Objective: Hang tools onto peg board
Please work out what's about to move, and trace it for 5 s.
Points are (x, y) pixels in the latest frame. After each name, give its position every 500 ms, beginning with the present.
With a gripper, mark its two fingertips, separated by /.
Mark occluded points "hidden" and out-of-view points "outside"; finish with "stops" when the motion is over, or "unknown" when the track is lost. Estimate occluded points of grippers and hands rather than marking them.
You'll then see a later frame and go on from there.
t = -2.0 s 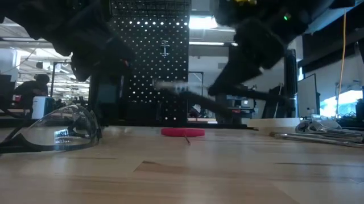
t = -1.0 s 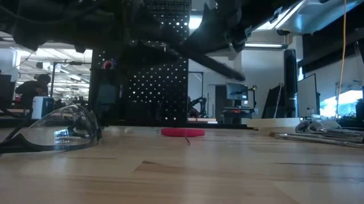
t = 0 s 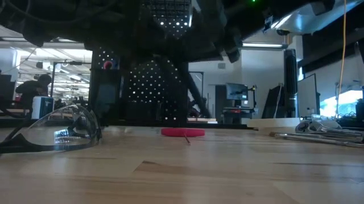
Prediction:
black-handled pliers: (172, 69) (142, 47) (109, 20) (107, 40) (106, 61) (105, 77) (105, 82) stops
robot's left gripper: (183, 58)/(185, 56) (152, 26)/(153, 24) (122, 3)/(123, 2) (124, 23)/(124, 23) (124, 48)/(124, 49) (117, 71)/(118, 71) (115, 65)/(119, 65) (109, 39)/(111, 34) (100, 31)/(95, 19) (120, 47)/(117, 39) (131, 67)/(129, 57)
robot's right gripper: (170, 54)/(175, 58) (192, 30)/(196, 35) (195, 47)/(197, 52) (192, 52)/(194, 55) (191, 51)/(194, 56) (191, 51)/(194, 56) (191, 51)/(195, 57) (197, 53)/(199, 59) (234, 76)/(229, 82) (216, 72)/(216, 74) (248, 85)/(239, 92)

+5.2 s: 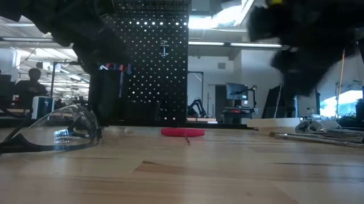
ratchet wrench: (336, 130) (336, 130) (336, 130) (336, 130) (335, 130) (332, 130) (322, 124) (290, 106) (276, 127) (267, 130) (267, 130)
chrome socket extension bar: (313, 137) (313, 137) (313, 137) (313, 137) (313, 137) (310, 137) (294, 139) (283, 141) stops
chrome combination wrench: (327, 141) (327, 141) (327, 141) (327, 141) (327, 141) (325, 141) (317, 142) (312, 146) stops
robot's left gripper: (131, 69)/(128, 59) (129, 73)/(126, 64) (137, 70)/(137, 61) (134, 80)/(133, 72) (136, 80)/(136, 73) (140, 79)/(141, 72) (140, 79)/(141, 72) (133, 38)/(132, 26) (135, 56)/(135, 47) stops
robot's right gripper: (306, 95)/(290, 102) outside outside outside outside outside outside (329, 96)/(327, 100) (304, 132)/(301, 131) (297, 138)/(294, 136) (283, 135)/(278, 130)

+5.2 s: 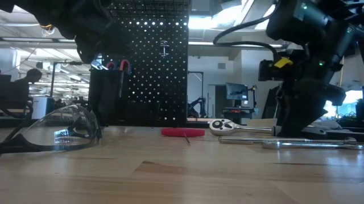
ratchet wrench: (267, 130) (265, 130) (247, 106) (219, 65) (196, 33) (194, 32) (173, 26) (122, 20) (114, 54) (116, 74) (116, 80)
robot's left gripper: (132, 59)/(132, 51) (134, 61)/(135, 52) (140, 59)/(143, 41) (174, 62)/(178, 43) (193, 36)/(199, 20) (189, 30)/(192, 25) (180, 7)/(181, 5) (124, 11)/(125, 11) (122, 39)/(123, 40) (127, 67)/(129, 67) (124, 74)/(131, 74)
robot's right gripper: (286, 149)/(281, 142) (278, 146)/(276, 143) (254, 111)/(254, 110) (213, 62)/(214, 65) (194, 35)/(196, 41) (194, 35)/(196, 40) (201, 21)/(202, 41) (212, 40)/(215, 59) (212, 44)/(216, 61) (212, 43)/(216, 61) (213, 46)/(217, 64)

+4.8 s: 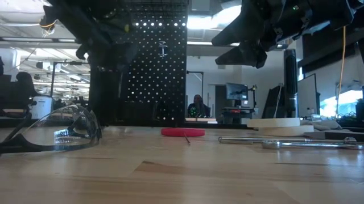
chrome combination wrench: (312, 146) (312, 146) (312, 146) (312, 146) (312, 146) (312, 146) (312, 146) (312, 146) (310, 145) (309, 145) (304, 144)
robot's left gripper: (124, 75)/(129, 76) (119, 60)/(126, 57) (102, 39)/(101, 29) (85, 57)/(81, 47) (101, 77)/(103, 62) (113, 58)/(114, 37) (119, 58)/(120, 38) (133, 76)/(139, 64) (136, 81)/(141, 72) (136, 81)/(141, 72) (138, 82)/(144, 72)
robot's right gripper: (212, 44)/(216, 62) (214, 47)/(218, 64) (214, 49)/(218, 66) (223, 47)/(220, 68) (236, 48)/(226, 70) (272, 8)/(243, 55) (287, 78)/(263, 89) (258, 129)/(248, 127) (260, 143)/(252, 142) (274, 147)/(263, 143) (263, 152)/(263, 151)

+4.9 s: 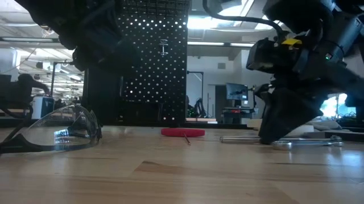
chrome socket extension bar: (280, 140) (273, 135) (274, 134) (275, 134) (274, 134) (270, 135) (265, 136) (262, 137) stops
chrome combination wrench: (307, 144) (291, 142) (285, 141) (284, 141) (290, 141) (317, 143) (329, 144) (338, 146) stops
robot's left gripper: (138, 82)/(144, 72) (146, 72)/(151, 61) (158, 66)/(164, 56) (164, 103)/(170, 98) (229, 116)/(240, 116) (246, 138)/(261, 140) (215, 104)/(224, 105) (221, 127)/(228, 131) (246, 124)/(254, 124) (264, 145)/(273, 147) (267, 160)/(267, 160)
robot's right gripper: (267, 154)/(265, 152) (244, 115)/(244, 115) (249, 110)/(249, 110) (273, 121)/(278, 122) (272, 138)/(275, 137) (271, 140)/(272, 140) (271, 137)/(271, 136) (265, 135)/(265, 135) (290, 102)/(285, 103) (339, 108)/(331, 108) (348, 101)/(337, 103)

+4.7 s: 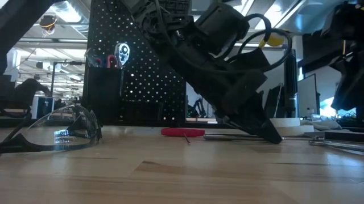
chrome socket extension bar: (262, 138) (262, 138) (253, 136) (236, 99) (218, 36) (173, 11) (154, 1) (157, 1) (174, 5) (176, 11) (175, 11)
chrome combination wrench: (340, 146) (340, 146) (340, 146) (345, 145) (350, 145) stops
robot's left gripper: (267, 155)/(272, 157) (266, 155)/(267, 155) (257, 148)/(257, 149) (253, 108)/(254, 108) (232, 51)/(233, 51) outside outside outside outside outside (189, 1)/outside
robot's right gripper: (343, 108)/(335, 108) (352, 124)/(339, 123) (337, 159)/(337, 159) (341, 152)/(338, 151) (331, 66)/(317, 78) outside/(236, 1) outside outside outside outside outside

